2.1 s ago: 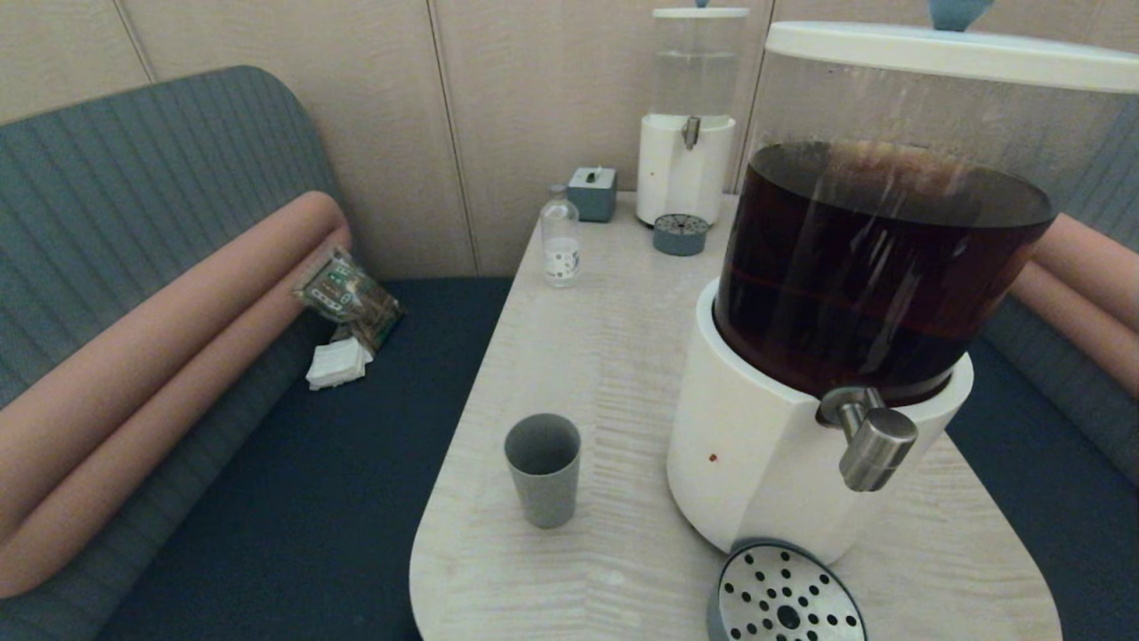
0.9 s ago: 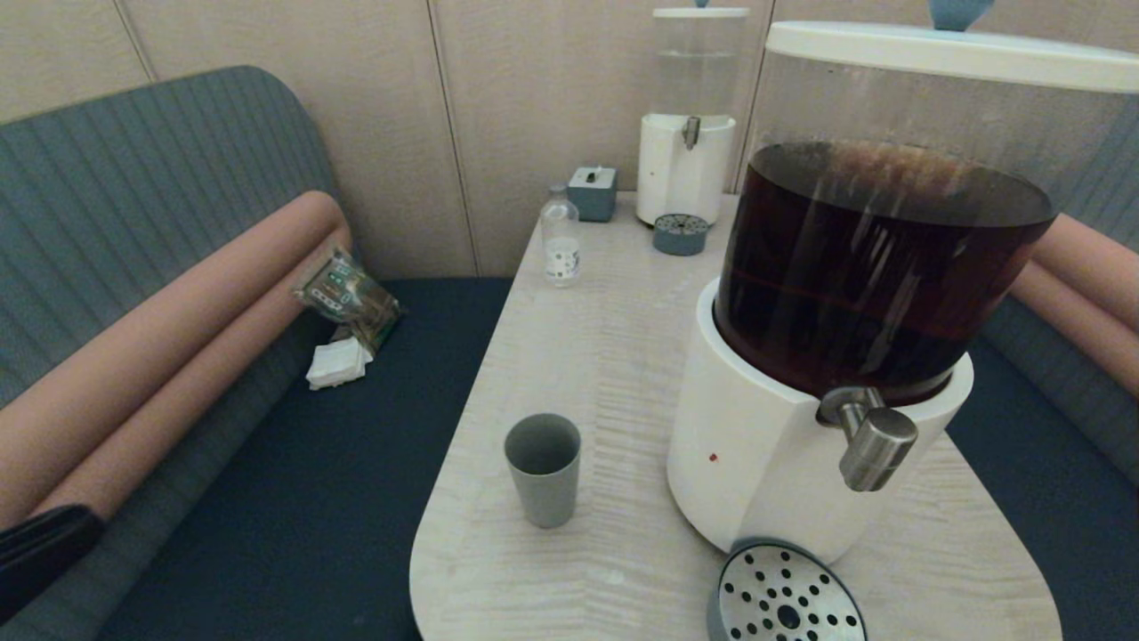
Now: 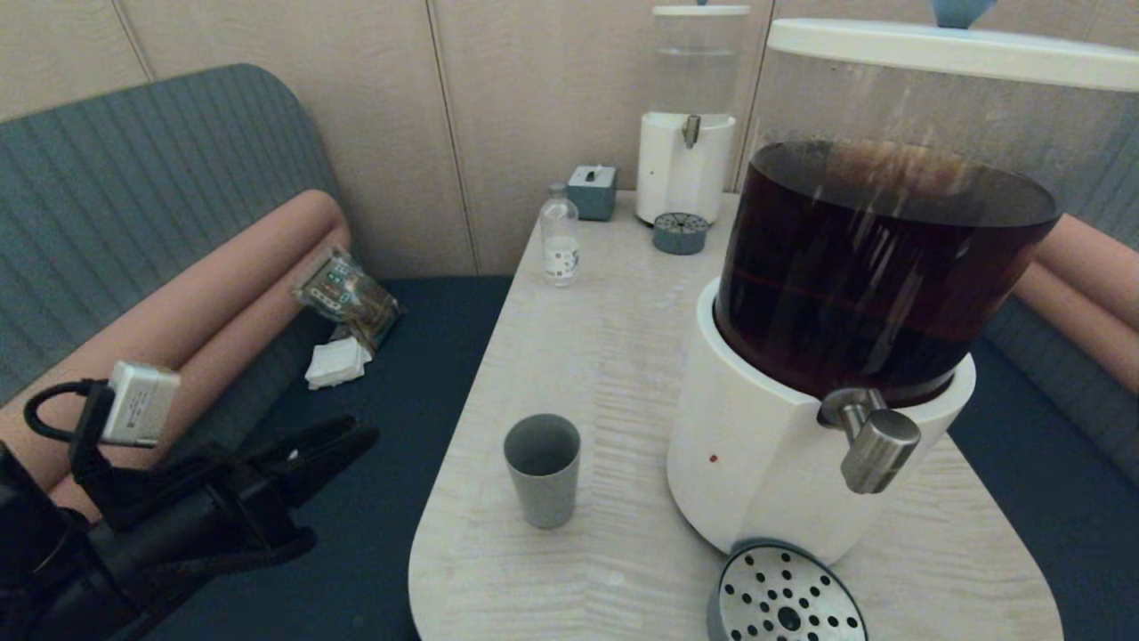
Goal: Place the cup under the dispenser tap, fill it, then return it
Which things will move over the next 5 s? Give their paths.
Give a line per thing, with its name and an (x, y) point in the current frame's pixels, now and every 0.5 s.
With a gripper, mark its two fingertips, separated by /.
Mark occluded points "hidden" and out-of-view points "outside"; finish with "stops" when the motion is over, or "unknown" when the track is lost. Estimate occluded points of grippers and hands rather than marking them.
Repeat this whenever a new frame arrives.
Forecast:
grey plastic cup: (543, 470) (543, 470) (543, 470) (543, 470) (543, 470) (543, 470) (542, 470) (542, 466) (550, 469) (578, 499) (606, 529)
robot's left gripper: (349, 415)/(368, 423) (373, 459)/(411, 513) (422, 458)/(448, 534) (448, 455)/(476, 519) (494, 449)/(520, 512) (517, 443)/(542, 504) (536, 439)/(561, 500) (541, 432)/(568, 491) (548, 436)/(569, 477) (547, 452)/(567, 491) (601, 480)/(632, 555)

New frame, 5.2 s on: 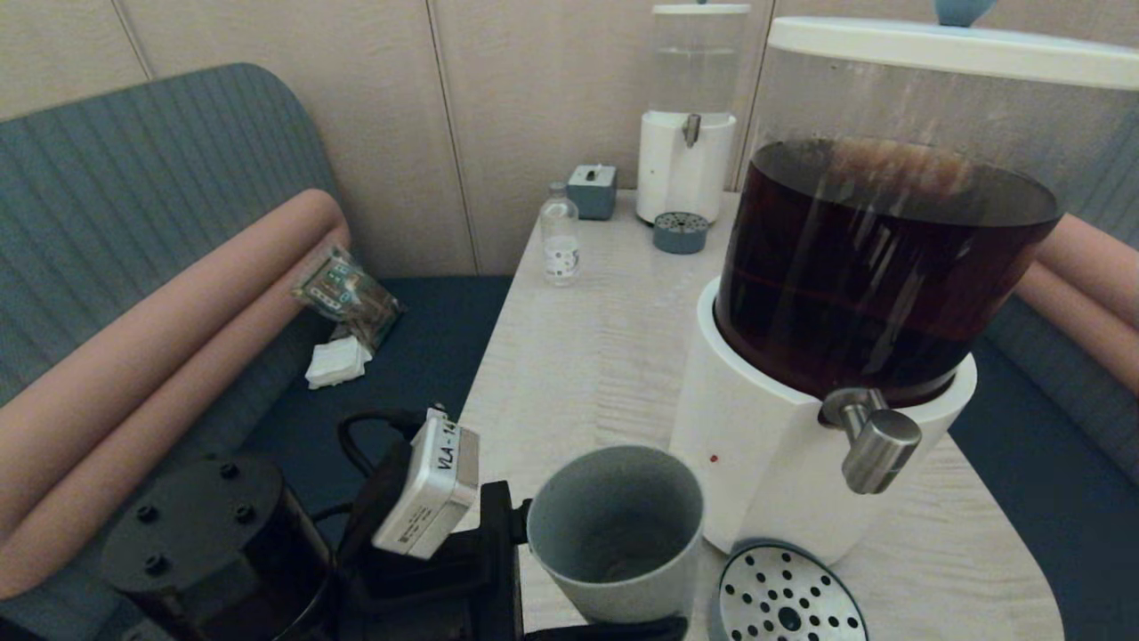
grey plastic cup: (618, 541) (675, 546) (733, 550) (781, 554) (787, 556) (789, 556) (790, 556) (792, 557) (809, 560) (813, 568) (812, 572)
robot's left gripper: (637, 505)/(674, 603) (694, 512)/(737, 607) (752, 515)/(797, 597) (768, 527)/(812, 602) (775, 527)/(817, 598) (776, 528)/(817, 595) (779, 527)/(819, 593) (777, 530)/(818, 596) (773, 529)/(819, 604) (769, 520)/(828, 618) (755, 524)/(820, 632)

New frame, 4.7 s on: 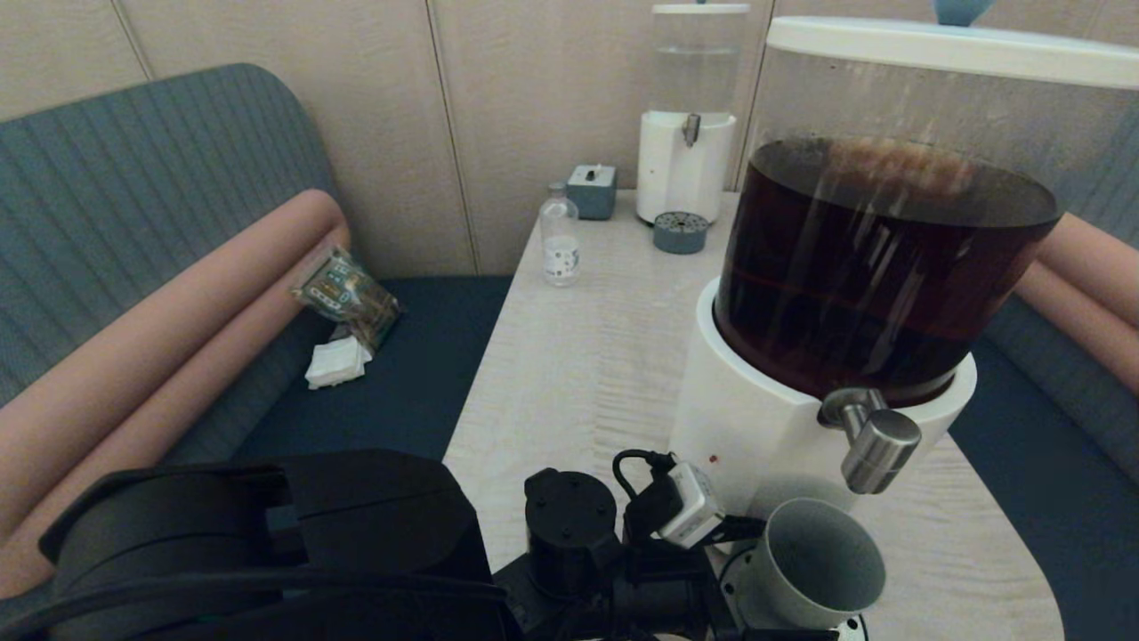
robot's left gripper: (766, 521)/(827, 624) (751, 527)/(817, 637) (733, 538)/outside (692, 557)/outside (604, 575)/outside (368, 415)/(370, 415) outside outside outside outside outside

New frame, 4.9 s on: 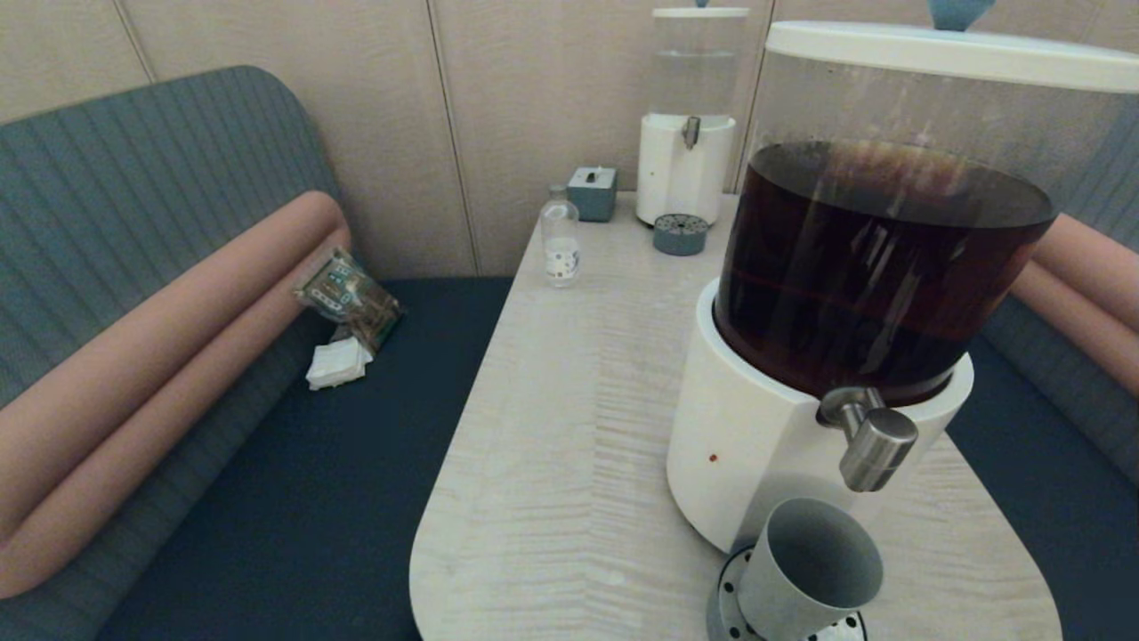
robot's right gripper: outside outside outside outside (1083, 425)/(1083, 424) (1022, 427)/(1022, 425) (997, 406)/(998, 404) (934, 381)/(935, 379) (899, 390)/(899, 388) stops

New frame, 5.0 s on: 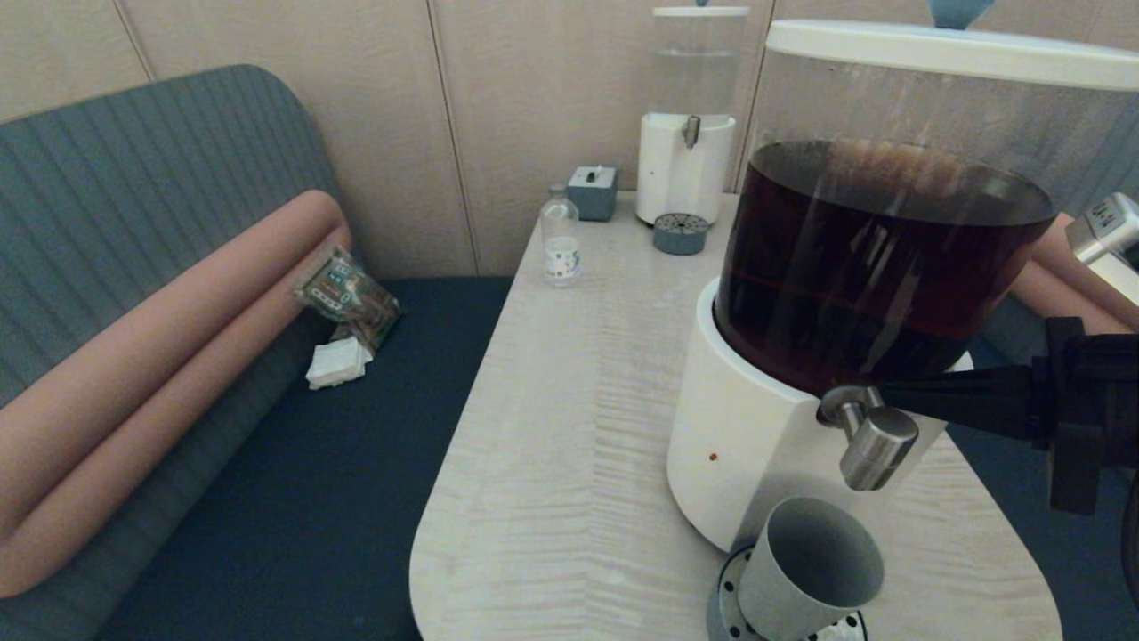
robot's right gripper: (894, 385)/(895, 383) (889, 383)/(890, 381) (886, 375)/(887, 373) (877, 382)/(878, 380) (871, 383)/(872, 381) (866, 389)/(866, 386) (865, 382)/(866, 379) (869, 386)/(869, 384) (878, 385)/(878, 382) (928, 368)/(929, 366) (977, 372)/(978, 370)

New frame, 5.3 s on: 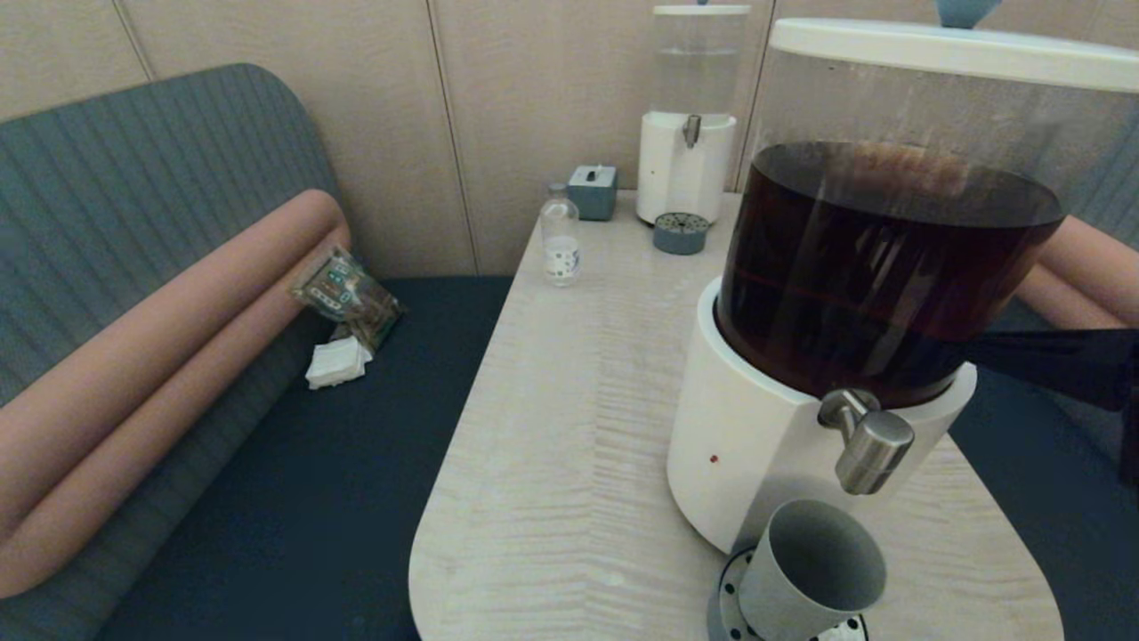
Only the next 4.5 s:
robot's right gripper: (970, 342)/(971, 341) (884, 333)/(886, 332) (865, 343)/(867, 341) (893, 353)/(895, 352) (908, 378)/(909, 376) (892, 396)/(894, 394) (859, 393)/(861, 391) (841, 381)/(843, 378) (818, 373)/(820, 371) (821, 375)/(823, 373)

